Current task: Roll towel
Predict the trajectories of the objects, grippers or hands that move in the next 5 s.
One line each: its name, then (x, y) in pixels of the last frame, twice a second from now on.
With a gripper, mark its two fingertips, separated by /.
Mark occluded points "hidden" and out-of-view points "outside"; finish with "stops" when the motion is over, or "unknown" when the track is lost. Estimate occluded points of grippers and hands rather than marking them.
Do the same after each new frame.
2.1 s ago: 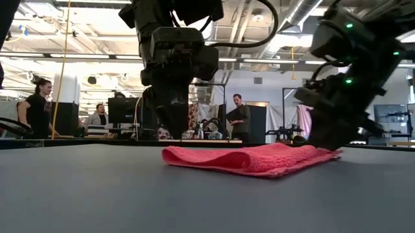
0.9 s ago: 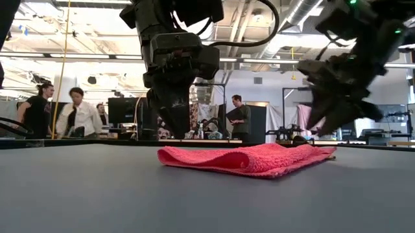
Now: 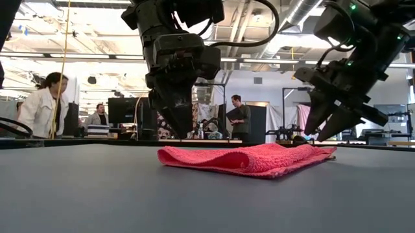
pink towel: (247, 159) (247, 159) (248, 159) (253, 159) (255, 159) (268, 157) stops
robot's right gripper: (306, 133)/(319, 140) (306, 133)/(319, 139) (309, 153)/(323, 157) (297, 149)/(309, 152) (281, 144)/(292, 149) (297, 150)/(309, 153) (281, 141)/(292, 145) (289, 132)/(299, 137) (320, 125)/(320, 126) (325, 137)/(326, 137) (331, 153)/(332, 153)

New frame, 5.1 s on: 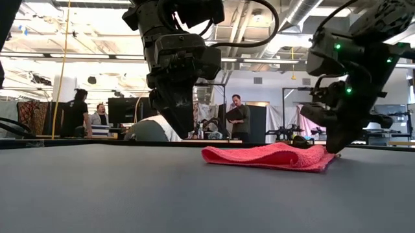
pink towel: (270, 157) (268, 157) (265, 157) (263, 157) (260, 157) stops
robot's left gripper: (186, 137)/(191, 131) (182, 138)/(187, 132) (183, 137)/(188, 132) (180, 139)/(184, 134) (193, 135)/(199, 129) (199, 120)/(197, 112) outside (134, 21)/outside (128, 54)/(113, 42) (117, 132)/(91, 143) (138, 112)/(119, 122)
robot's right gripper: (329, 156)/(329, 156) (293, 159)/(293, 159) (264, 157)/(264, 157) (267, 152)/(269, 153) (270, 148)/(283, 151) (280, 101)/(292, 110) (290, 3)/(294, 34) outside/(294, 14) (317, 74)/(311, 90) (322, 114)/(310, 105) (347, 153)/(333, 139)

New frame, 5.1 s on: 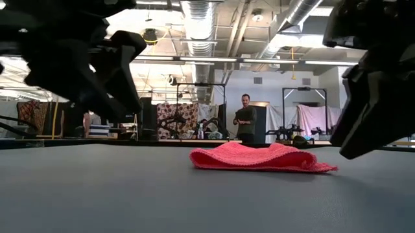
robot's left gripper: (143, 110)/(125, 119) (139, 119)/(129, 109) (179, 45)/(179, 25) (170, 71)/(171, 51) (168, 57)/(168, 35) (175, 59)/(175, 39) (176, 55)/(176, 35) stops
robot's right gripper: (348, 153)/(336, 141) (346, 146)/(356, 150) (346, 133)/(369, 155) (293, 98)/(317, 129) (324, 110)/(353, 143) (324, 116)/(353, 148) (307, 133)/(338, 167) (284, 128)/(312, 160) (306, 146)/(319, 160) (309, 150)/(315, 156) (297, 141)/(320, 164)

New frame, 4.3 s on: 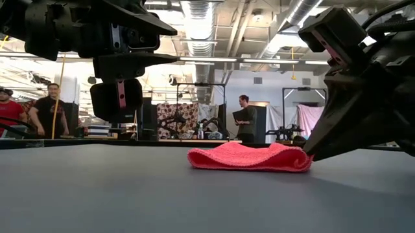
pink towel: (250, 157) (252, 157) (254, 157) (254, 157) (254, 158) (254, 158) (256, 158) (257, 158) (257, 158) (260, 158) (261, 157)
robot's left gripper: (175, 56)/(175, 35) (175, 56)/(175, 35) (174, 58)/(174, 37) (172, 66)/(172, 45) (175, 65)/(175, 45) (177, 78)/(182, 44) (165, 146)/(183, 118) (164, 148)/(183, 121) (173, 154)/(195, 131) (198, 162)/(221, 134) (199, 161)/(206, 152)
robot's right gripper: (309, 150)/(315, 156) (306, 146)/(321, 161) (286, 140)/(310, 164) (299, 151)/(314, 165) (307, 159)/(309, 161) stops

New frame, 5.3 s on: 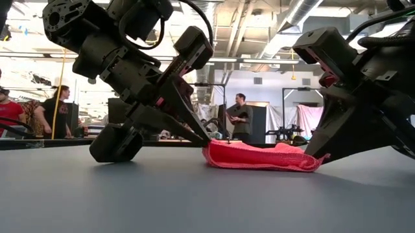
pink towel: (261, 157) (263, 157) (265, 158) (266, 157) (267, 157) (270, 158) (272, 159) (278, 160) (280, 160) (283, 161) (289, 161)
robot's left gripper: (200, 159)/(201, 158) (189, 163)/(202, 146) (176, 183)/(201, 159) (178, 181)/(193, 167) (186, 172)/(186, 172) (189, 165)/(189, 165) (195, 155)/(195, 155) (195, 151)/(195, 151) (205, 142)/(205, 142) (220, 130)/(220, 130) (233, 102)/(233, 102)
robot's right gripper: (310, 159)/(313, 162) (314, 158)/(322, 166) (314, 158)/(323, 166) (313, 157)/(322, 165) (313, 157)/(322, 164) (328, 160)/(331, 163) (330, 161)/(331, 162) (336, 161)/(337, 162) (336, 148)/(337, 149) (346, 156)/(347, 158) (345, 156)/(350, 161)

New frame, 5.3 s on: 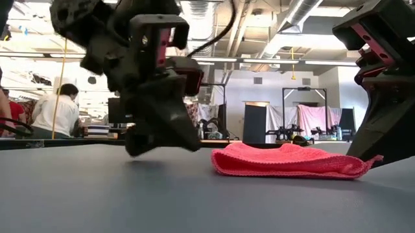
pink towel: (292, 162) (290, 162) (289, 162) (288, 162) (287, 162) (291, 162) (299, 154) (306, 161) (305, 163) (299, 163) (298, 163)
robot's left gripper: (199, 143)/(199, 143) (218, 99)/(218, 99) (222, 105)/(222, 105) (228, 132)/(228, 132) (219, 142)/(219, 142) (217, 183)/(217, 183) (206, 193)/(206, 193) (206, 193)/(206, 193) (217, 186)/(217, 186) (234, 68)/(234, 68) (162, 28)/(162, 28)
robot's right gripper: (352, 161)/(356, 165) (348, 163)/(352, 166) (348, 162)/(352, 166) (347, 162)/(352, 166) (347, 160)/(352, 164) (346, 158)/(350, 162) (369, 126)/(373, 130) (388, 138)/(398, 145) (362, 126)/(398, 150) (348, 49)/(365, 79) (388, 26)/(404, 63)

